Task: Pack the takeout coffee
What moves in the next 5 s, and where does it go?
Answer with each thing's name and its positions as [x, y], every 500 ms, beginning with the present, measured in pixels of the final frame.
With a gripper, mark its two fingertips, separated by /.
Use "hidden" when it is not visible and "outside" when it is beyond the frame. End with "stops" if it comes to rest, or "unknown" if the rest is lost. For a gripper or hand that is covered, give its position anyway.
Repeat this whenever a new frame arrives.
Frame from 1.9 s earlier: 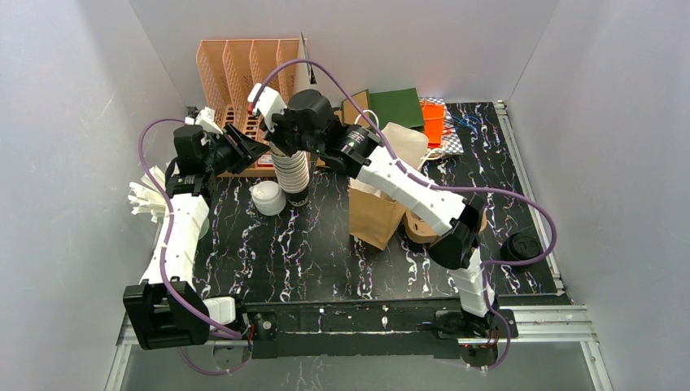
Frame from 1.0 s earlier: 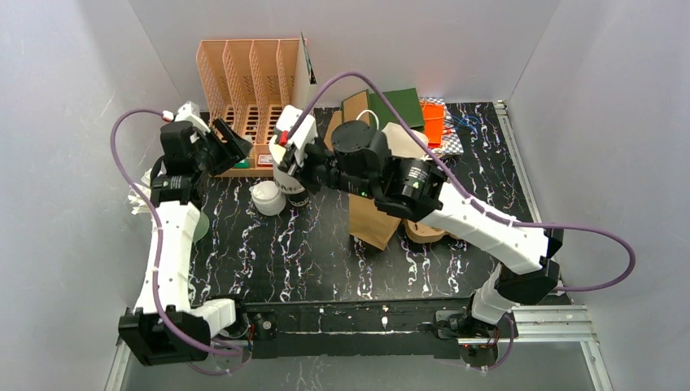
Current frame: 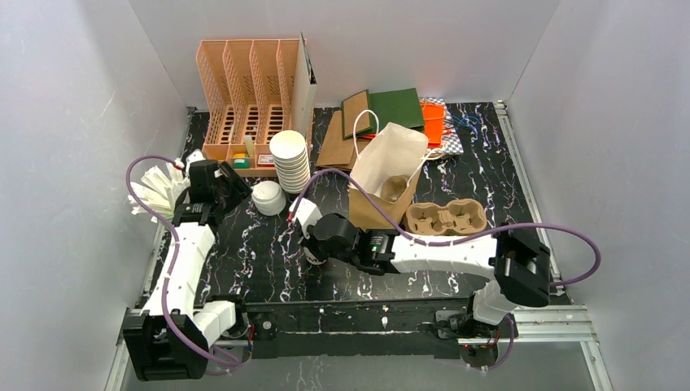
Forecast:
robot's left gripper: [230, 200]/[247, 187] [239, 198]/[252, 188] [243, 201]/[252, 193] [251, 200]/[258, 195] [251, 200]/[259, 193] [253, 202]/[259, 195] [251, 199]/[253, 197] stops
robot's right gripper: [304, 238]/[304, 238] [298, 242]/[303, 233] [295, 236]/[304, 223] stops

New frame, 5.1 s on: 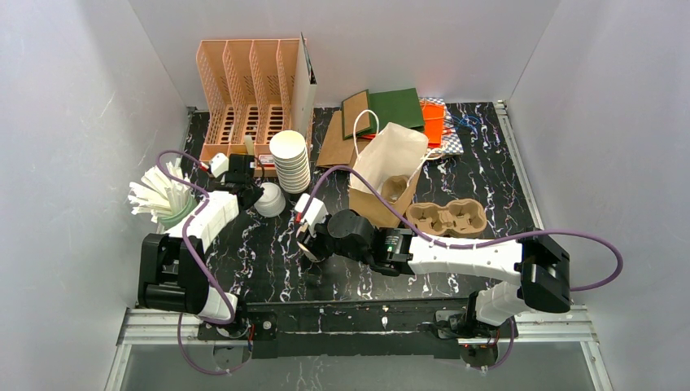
robot's right gripper: [300, 240]/[308, 225] [300, 240]/[309, 225] [301, 240]/[309, 226] [302, 241]/[310, 226] [297, 236]/[306, 222] [281, 220]/[296, 210] [278, 208]/[289, 205] [283, 203]/[291, 201] [286, 208]/[286, 208] [276, 223]/[276, 223] [272, 222]/[272, 222]

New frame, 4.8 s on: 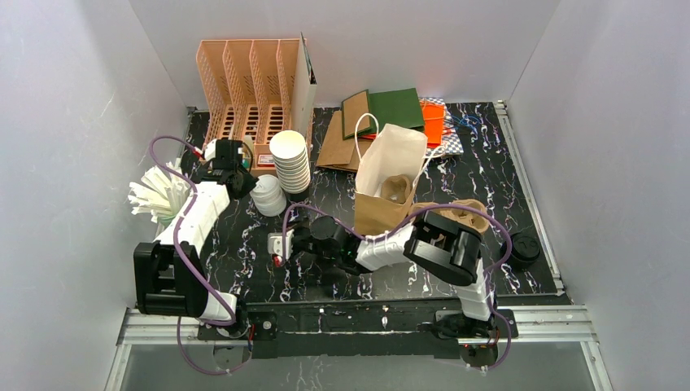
white plastic cup lid: [264, 186] [262, 189] [286, 204] [318, 222] [327, 227] [328, 228] stops
robot's left gripper: [248, 188]/[249, 187] [244, 189]/[246, 188] [266, 199]/[267, 198] [302, 215]/[304, 215] [312, 220]/[314, 219] [311, 217]/[313, 217] [313, 219]/[315, 219] [313, 223]/[315, 222] [310, 225]/[315, 224] [305, 225]/[313, 224] [300, 225]/[308, 224]
robot's right gripper: [274, 224]/[274, 224] [273, 191]/[273, 191] [310, 199]/[310, 199] [318, 201]/[324, 195] [330, 220]/[340, 212] [333, 229]/[344, 220] [334, 233]/[346, 225] [333, 228]/[345, 221] [331, 230]/[343, 222] [329, 232]/[342, 224] [323, 237]/[348, 219]

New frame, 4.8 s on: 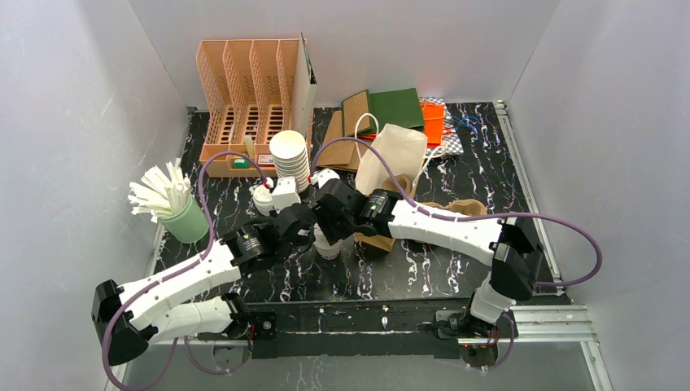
robot's left gripper: [303, 225]/[311, 224] [299, 228]/[305, 226] [296, 230]/[301, 228] [296, 230]/[302, 228] [298, 232]/[303, 230] [297, 233]/[303, 231] [298, 233]/[303, 231] [296, 235]/[303, 233] [295, 241]/[304, 238] [299, 243]/[309, 239] [300, 242]/[309, 238]
robot's right gripper: [327, 234]/[343, 223] [318, 236]/[345, 218] [312, 238]/[337, 220] stops

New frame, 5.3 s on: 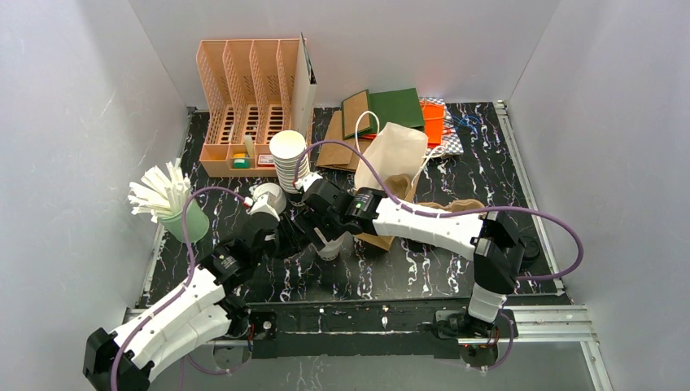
robot's left gripper: [303, 241]/[310, 238] [306, 240]/[312, 237] [301, 240]/[309, 237] [288, 234]/[298, 230] [294, 230]/[306, 226] [299, 233]/[309, 229] [288, 231]/[303, 226] [274, 225]/[299, 219] [253, 219]/[287, 212] [250, 221]/[284, 214] [248, 220]/[282, 214]

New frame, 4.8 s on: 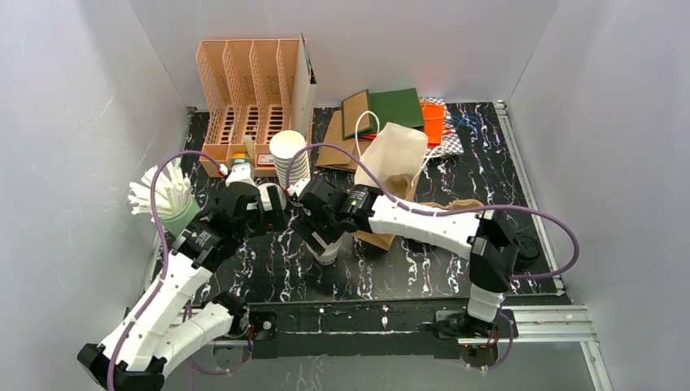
white paper coffee cup: [326, 242] [315, 230] [314, 224] [321, 214] [328, 205] stops
white plastic cup lid: [325, 237] [314, 224] [313, 218] [320, 207] [328, 198] stops
robot's left gripper: [249, 220]/[283, 214] [247, 213]/[280, 206] [248, 205]/[280, 200] [239, 201]/[271, 194] [229, 200]/[262, 190] [232, 199]/[265, 189] [248, 180]/[268, 172] [255, 165]/[267, 157] [259, 164]/[269, 156] stops
robot's right gripper: [314, 247]/[333, 227] [308, 237]/[327, 215] [309, 224]/[328, 202] [312, 217]/[332, 199] [319, 202]/[342, 186] [318, 194]/[340, 177] [303, 158]/[315, 145] [279, 161]/[284, 151] [275, 161]/[279, 153] [278, 157]/[282, 149] [278, 156]/[278, 156]

